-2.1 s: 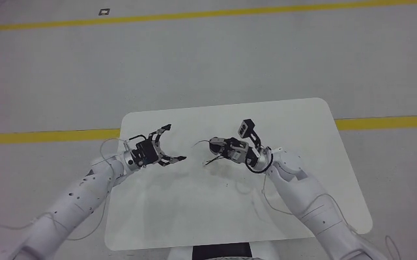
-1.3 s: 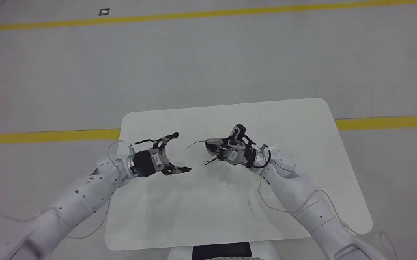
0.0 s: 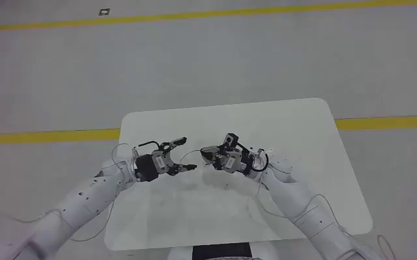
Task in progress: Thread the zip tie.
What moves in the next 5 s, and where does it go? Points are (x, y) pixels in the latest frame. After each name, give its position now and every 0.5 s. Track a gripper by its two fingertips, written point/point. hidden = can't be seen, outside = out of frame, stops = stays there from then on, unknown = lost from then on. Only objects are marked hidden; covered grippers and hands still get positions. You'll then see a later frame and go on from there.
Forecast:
black zip tie: (190, 152) (190, 153) (189, 153) (189, 154) (187, 155) (186, 155) (182, 152) (177, 148) (170, 146) (164, 142) (160, 135)
robot's left gripper: (184, 136)/(195, 170) (190, 144)/(196, 163) (191, 144)/(196, 162) (191, 146)/(195, 159) (194, 150)/(197, 158) (195, 155)/(195, 155) (191, 153)/(191, 153) (185, 148)/(185, 148) (177, 142)/(177, 142) (173, 139)/(174, 139) (169, 137)/(169, 137)
robot's right gripper: (201, 150)/(200, 150) (200, 151)/(200, 151) (203, 145)/(202, 146) (199, 153)/(199, 153) (197, 154)/(197, 154) (197, 153)/(197, 154) (210, 135)/(199, 164) (211, 134)/(204, 156) (216, 130)/(205, 162) stops

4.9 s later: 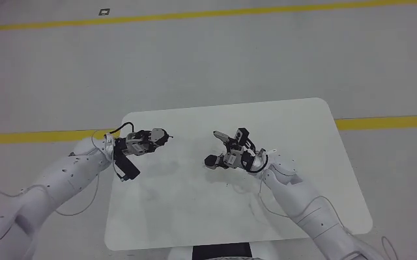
black zip tie: (160, 137) (157, 127) stops
robot's left gripper: (169, 137)/(169, 138) (165, 127)/(166, 128) stops
robot's right gripper: (216, 130)/(205, 162) (216, 130)/(205, 162) (205, 132)/(210, 159) (198, 145)/(214, 163) (192, 138)/(216, 149) (191, 139)/(215, 149) (191, 145)/(218, 149) (195, 151)/(225, 148) (195, 160)/(226, 155) (195, 163)/(222, 157) (205, 160)/(222, 157)

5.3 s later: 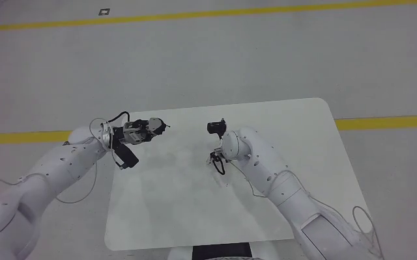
robot's right gripper: (209, 159)/(226, 156) (206, 159)/(222, 156) (201, 162)/(217, 158) (204, 161)/(219, 157) (204, 157)/(215, 153) (206, 157)/(217, 152) (205, 156)/(215, 151) (207, 157)/(219, 151) (211, 153)/(212, 153) (213, 153)/(214, 153) (209, 158)/(221, 150)

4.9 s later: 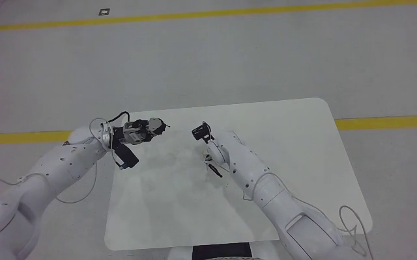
robot's right gripper: (209, 158)/(221, 150) (209, 160)/(221, 152) (207, 158)/(219, 150) (213, 154)/(213, 154) (213, 152)/(214, 152) (209, 153)/(210, 153) (205, 154)/(206, 153) (203, 155)/(210, 151) (206, 156)/(208, 155) stops

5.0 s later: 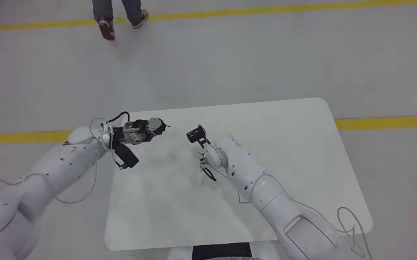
black zip tie: hidden hidden hidden (208, 154) (201, 156) (196, 151) (193, 145) (191, 147) (188, 139) (186, 136) (183, 137)
robot's right gripper: (206, 159)/(209, 157) (207, 159)/(207, 158) (208, 155)/(209, 155) (207, 156)/(207, 155) (200, 157)/(201, 157) (194, 152)/(194, 152) (190, 146)/(191, 146) (189, 147)/(190, 147) (184, 137)/(184, 138) (181, 135)/(182, 135) (179, 136)/(179, 137)

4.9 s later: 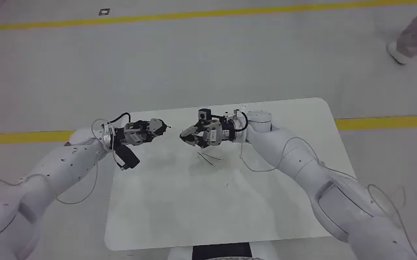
black zip tie: (184, 137) (181, 136) (180, 136) (178, 136) (175, 132) stops
robot's right gripper: (180, 136)/(180, 136) (177, 134)/(177, 135) (176, 135)/(176, 136) (174, 134)/(174, 135) (171, 128)/(171, 129) stops

